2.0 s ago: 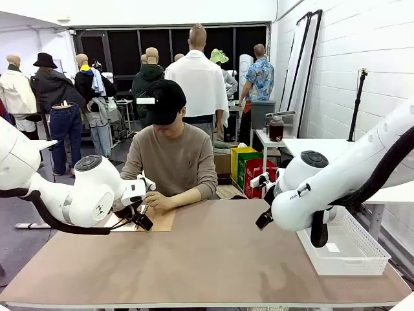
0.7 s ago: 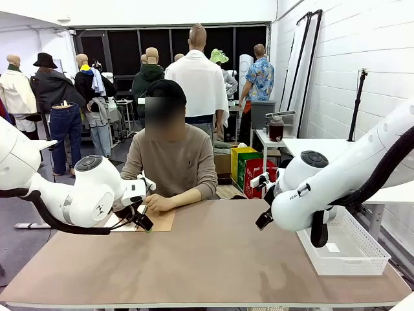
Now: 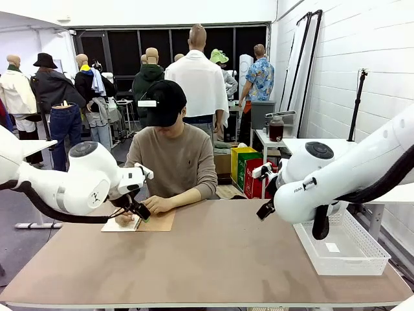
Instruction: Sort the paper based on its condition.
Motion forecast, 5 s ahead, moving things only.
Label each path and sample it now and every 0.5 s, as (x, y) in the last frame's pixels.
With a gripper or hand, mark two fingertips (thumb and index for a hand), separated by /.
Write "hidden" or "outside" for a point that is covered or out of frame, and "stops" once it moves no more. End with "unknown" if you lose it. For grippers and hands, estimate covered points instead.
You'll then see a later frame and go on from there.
orange pencil: (122, 211) (120, 208) (122, 210) (121, 210) (120, 209) (118, 209) (118, 209) (118, 209) (116, 209) (114, 209) (112, 209)
hand on the left: (132, 218)/(129, 222) (129, 218)/(127, 223) (131, 219)/(129, 224) (130, 219)/(128, 224) (130, 218)/(128, 224) (127, 218)/(125, 224) (128, 218)/(126, 224) (127, 217)/(125, 224) (125, 217)/(123, 223) (123, 217)/(121, 223) (122, 217)/(120, 223)
hand on the right: (143, 202)/(140, 211) (142, 205)/(139, 217) (140, 206)/(133, 222) (140, 206)/(133, 224) (140, 207)/(133, 225) (140, 208)/(133, 225) (144, 211)/(138, 228) stops
robot's left gripper: (147, 219)/(130, 208) (145, 201)/(127, 190) (140, 188)/(122, 178) (138, 180)/(119, 170) stops
robot's right gripper: (278, 206)/(260, 217) (275, 188)/(257, 199) (277, 172)/(259, 183) (277, 164)/(260, 176) stops

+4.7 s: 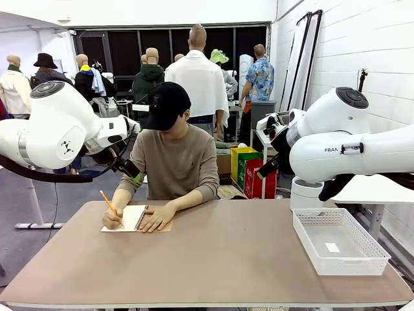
orange pencil: (113, 209) (112, 209) (112, 209) (110, 208) (108, 208) (107, 208) (104, 208) (104, 207) (102, 207) (101, 207) (116, 205)
hand on the left: (122, 217)/(120, 223) (121, 217)/(119, 223) (120, 217)/(118, 224) (119, 217)/(116, 224) (117, 217)/(114, 224) (115, 217)/(112, 224) (112, 218)/(109, 224) (111, 218)/(108, 224) (109, 218)/(106, 224) (108, 218)/(105, 224) (120, 211)/(116, 217)
hand on the right: (145, 211)/(139, 229) (145, 211)/(139, 229) (145, 211)/(139, 229) (145, 211)/(139, 229) (145, 211)/(139, 229) (145, 211)/(139, 229) (145, 211)/(139, 229) (145, 211)/(139, 229) (145, 211)/(139, 229) (145, 211)/(139, 229) (146, 207)/(143, 220)

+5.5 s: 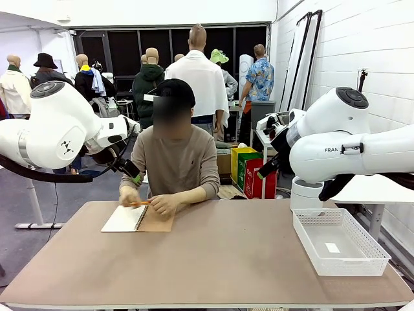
white sheet of notebook paper: (124, 218) (124, 218) (124, 218) (126, 216) (127, 216) (130, 212) (136, 205) (142, 197) (147, 190) (153, 183) (153, 182)
orange pencil: (140, 203) (171, 206) (188, 215) stops
hand on the left: (140, 201)/(135, 207) (149, 209)/(143, 215) (131, 224)/(124, 232) (133, 221)/(126, 227) (137, 219)/(126, 228) (142, 213)/(132, 224) (148, 203)/(144, 212) (155, 193)/(156, 201) (159, 183)/(163, 189) (160, 173)/(162, 178) (156, 170)/(157, 175)
hand on the right: (149, 200)/(150, 205) (173, 204)/(175, 207) (185, 216)/(191, 217) (176, 216)/(181, 219) (157, 216)/(157, 224) (145, 215)/(143, 226) (146, 216)/(144, 226) (147, 216)/(144, 227) (148, 216)/(144, 227) (149, 216)/(145, 226) (153, 200)/(147, 212)

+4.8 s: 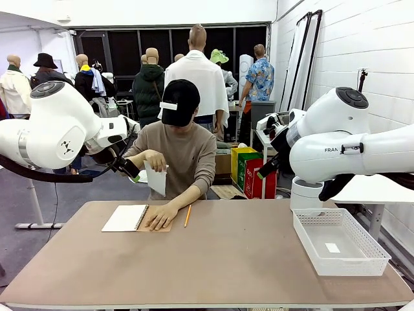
white sheet of notebook paper: (156, 178) (149, 187) (145, 189) (148, 189) (161, 184) (183, 173) (210, 174) (222, 181) (226, 184) stops
hand on the left: (160, 167)/(161, 172) (151, 174)/(150, 179) (149, 178)/(147, 183) (151, 178)/(148, 183) (154, 176)/(151, 183) (156, 177)/(156, 187) (161, 182)/(160, 190) (164, 185)/(163, 192) (165, 187)/(164, 194) stops
hand on the right: (149, 216)/(145, 226) (158, 176)/(151, 190) (155, 179)/(150, 194) (156, 182)/(152, 193) (169, 182)/(164, 188) (193, 177)/(187, 182) (218, 176)/(212, 182) (231, 181)/(225, 187) (232, 184)/(227, 190) (234, 186)/(231, 191) (234, 186)/(231, 192)
robot's right gripper: (277, 164)/(260, 176) (277, 164)/(260, 176) (277, 164)/(260, 176) (277, 164)/(260, 176) (277, 164)/(260, 176) (277, 164)/(260, 176) (277, 164)/(260, 176) (277, 164)/(260, 176) (277, 172)/(257, 176) (279, 181)/(259, 175) (279, 184)/(259, 176)

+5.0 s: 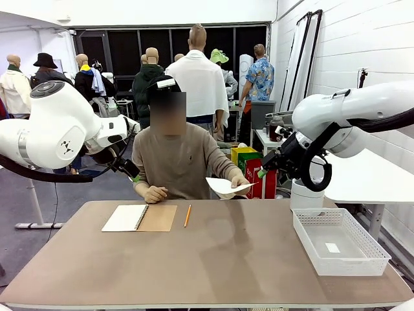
white sheet of notebook paper: (228, 186) (228, 185) (227, 185) (227, 185) (226, 185) (226, 185) (226, 185) (227, 187) (242, 187) (272, 185) (291, 189)
orange pencil: (188, 216) (188, 216) (188, 216) (188, 216) (188, 216) (188, 216) (188, 216) (188, 216) (188, 216) (187, 216) (180, 208)
hand on the right: (234, 186)/(231, 192) (234, 184)/(231, 191) (233, 184)/(230, 191) (233, 184)/(231, 190) (232, 185)/(230, 190) (232, 185)/(230, 190) (232, 185)/(230, 191) (233, 185)/(232, 192) (233, 186)/(234, 196) (211, 198)/(216, 205) (179, 203)/(182, 207)
robot's right gripper: (279, 184)/(259, 176) (273, 187)/(254, 174) (269, 193)/(253, 174) (260, 190)/(249, 168) (254, 195)/(244, 172) (251, 194)/(243, 177) (245, 189)/(243, 184) (243, 186)/(243, 186) (256, 172)/(256, 172) (288, 177)/(288, 176) (294, 179)/(294, 179)

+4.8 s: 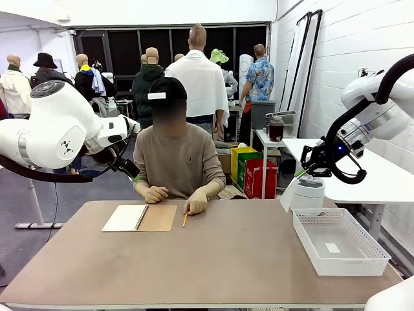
white sheet of notebook paper: (291, 190) (291, 188) (303, 196) (316, 210) (328, 226) (328, 237) (326, 238) (331, 239) (337, 240) stops
orange pencil: (186, 216) (170, 197) (143, 188) (122, 199) (119, 209) (120, 210) (119, 210) stops
hand on the left: (168, 190)/(167, 196) (164, 190)/(160, 195) (146, 188)/(141, 193) (131, 203)/(128, 210) (130, 216)/(128, 222) (131, 218)/(129, 223) (130, 218)/(128, 224) (128, 218)/(127, 223) stops
hand on the right: (184, 211)/(190, 214) (170, 190)/(171, 197) (161, 186)/(160, 193) (148, 200)/(144, 209) (141, 207)/(134, 222) stops
robot's right gripper: (295, 178)/(295, 178) (294, 179)/(294, 179) (316, 191)/(316, 191) (333, 208)/(333, 208) (347, 221)/(347, 221) (337, 232)/(337, 232) (342, 234)/(340, 234) (351, 238)/(333, 231) (362, 237)/(331, 227) stops

